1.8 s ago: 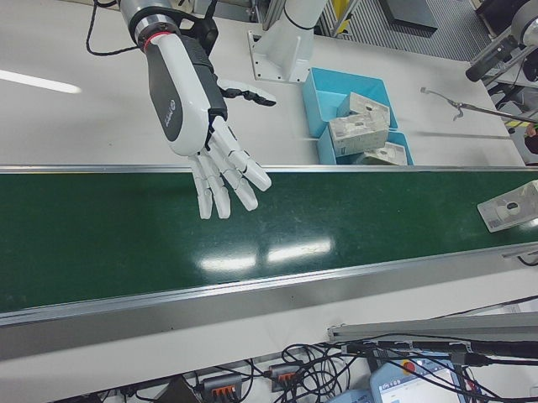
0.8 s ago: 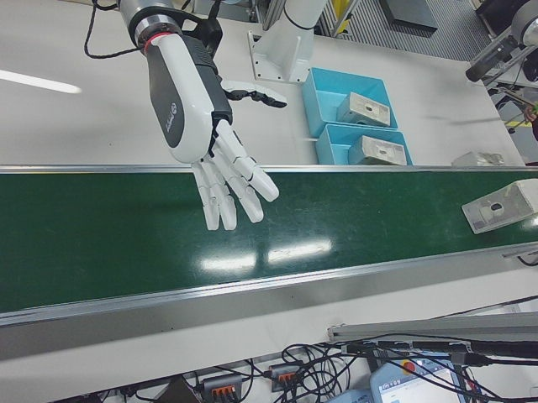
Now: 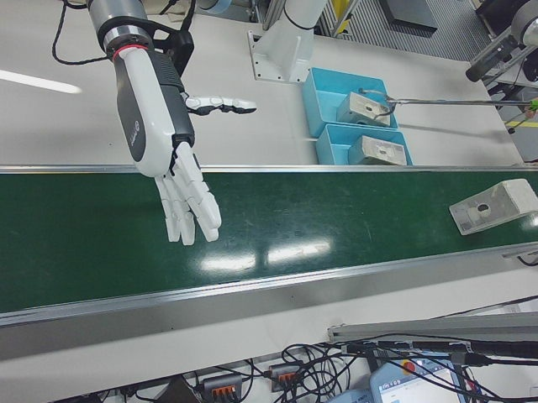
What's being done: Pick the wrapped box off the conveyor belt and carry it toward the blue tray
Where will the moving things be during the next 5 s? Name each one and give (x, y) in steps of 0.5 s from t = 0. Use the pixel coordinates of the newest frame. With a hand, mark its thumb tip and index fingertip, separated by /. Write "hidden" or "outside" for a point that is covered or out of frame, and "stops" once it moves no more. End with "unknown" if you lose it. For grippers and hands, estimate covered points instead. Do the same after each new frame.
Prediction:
wrapped white box: (493, 207) (486, 207) (479, 207) (471, 208) (462, 208) (454, 208) (444, 209) (435, 210) (425, 211) (415, 211) (405, 212)
white robot hand: (256, 107)/(213, 238) (246, 118)/(201, 241) (237, 128)/(190, 245) (239, 127)/(192, 243) (240, 125)/(195, 242) (242, 123)/(197, 240) (242, 120)/(197, 236) (242, 117)/(197, 233) stops

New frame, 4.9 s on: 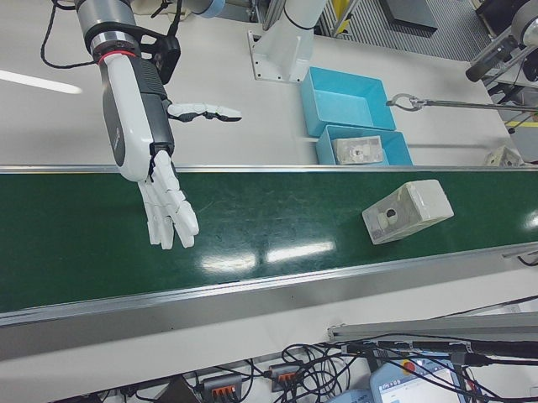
wrapped white box: (408, 212) (397, 212) (386, 213) (374, 213) (363, 214) (351, 214) (338, 215) (324, 216) (310, 216) (296, 217) (282, 217)
white robot hand: (241, 116)/(194, 233) (241, 110)/(193, 234) (243, 119)/(198, 246) (247, 135)/(207, 265) (250, 152)/(215, 285) (252, 155)/(220, 287) (253, 155)/(223, 285) (256, 159)/(228, 284) (259, 162)/(234, 283) (261, 164)/(237, 283) (263, 165)/(239, 284)

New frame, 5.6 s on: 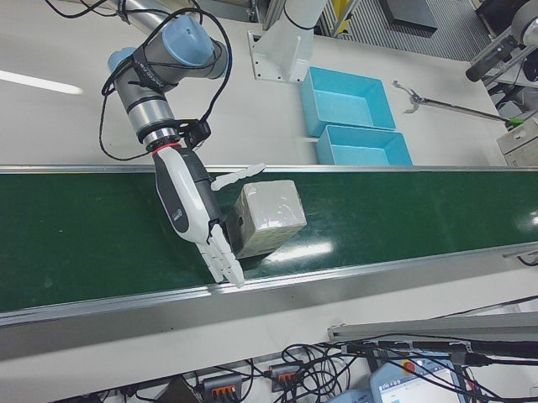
wrapped white box: (266, 217) (253, 217) (248, 211) (255, 203) (302, 158) (342, 122) (364, 104) (386, 86) (390, 84) (386, 92) (383, 96)
white robot hand: (265, 166)/(241, 285) (264, 167)/(240, 285) (265, 175)/(253, 254) (273, 166)/(257, 241) (316, 118)/(305, 198) (351, 84)/(349, 160) (370, 72)/(371, 138) (388, 59)/(394, 115) (391, 62)/(403, 118) (384, 73)/(405, 135) (381, 79)/(406, 144)

